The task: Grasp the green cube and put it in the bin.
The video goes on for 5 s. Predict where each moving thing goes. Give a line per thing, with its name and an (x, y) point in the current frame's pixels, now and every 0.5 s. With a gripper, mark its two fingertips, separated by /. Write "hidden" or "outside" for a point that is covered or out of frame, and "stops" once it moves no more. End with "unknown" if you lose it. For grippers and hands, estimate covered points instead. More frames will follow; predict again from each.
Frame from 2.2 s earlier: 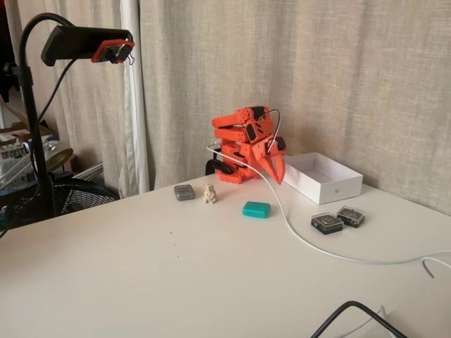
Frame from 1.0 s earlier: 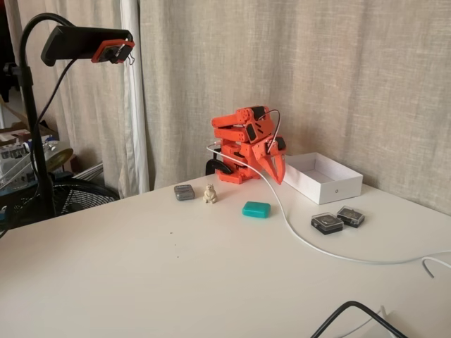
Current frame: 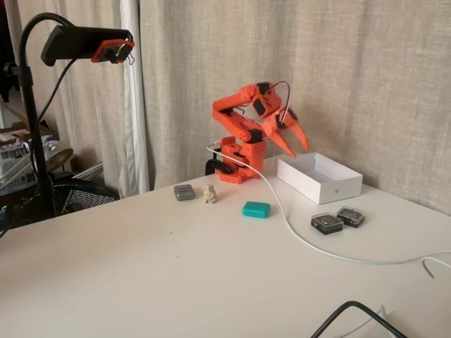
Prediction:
teal green rounded block: (256, 209) (256, 209) (256, 209) (256, 209) (254, 208) (252, 208) (252, 208) (252, 208) (252, 208) (254, 212) (263, 221)
gripper: (297, 160)/(305, 155) (269, 166)/(283, 170) (256, 196)/(267, 208) (251, 206)/(260, 218) (246, 193)/(254, 206) (247, 194)/(255, 205) (247, 202)/(255, 214) (247, 206)/(256, 218) (248, 208)/(255, 215) (248, 210)/(254, 217) (263, 208)/(263, 208)

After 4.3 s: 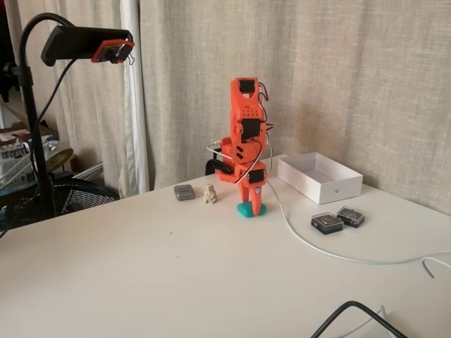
teal green rounded block: (252, 208) (260, 218) (268, 227) (269, 228) (269, 229) (271, 230) (270, 229) (263, 223) (274, 205) (306, 172) (331, 137)
gripper: (248, 209)/(254, 216) (256, 210)/(256, 211) (264, 210)/(267, 210) (261, 219)/(268, 221) (262, 226)/(271, 230) (262, 234)/(272, 239) (261, 234)/(271, 239) (259, 232)/(264, 234) (255, 233)/(258, 234) (292, 206)/(296, 205) (344, 144)/(347, 139)

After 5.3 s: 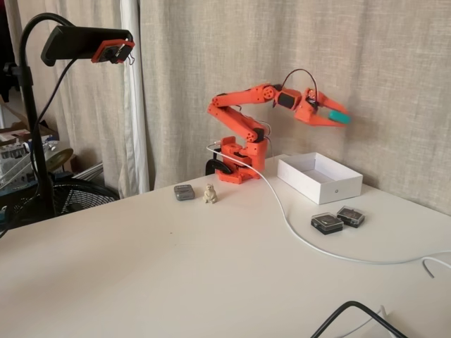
teal green rounded block: (339, 117) (325, 146) (314, 169) hidden hidden hidden hidden hidden hidden hidden hidden
gripper: (345, 126)/(347, 121) (311, 154)/(315, 151) (310, 158)/(328, 146) (325, 151)/(346, 130) (306, 147)/(322, 119) (280, 172)/(294, 162) (276, 178)/(281, 176) (274, 183)/(274, 183) stops

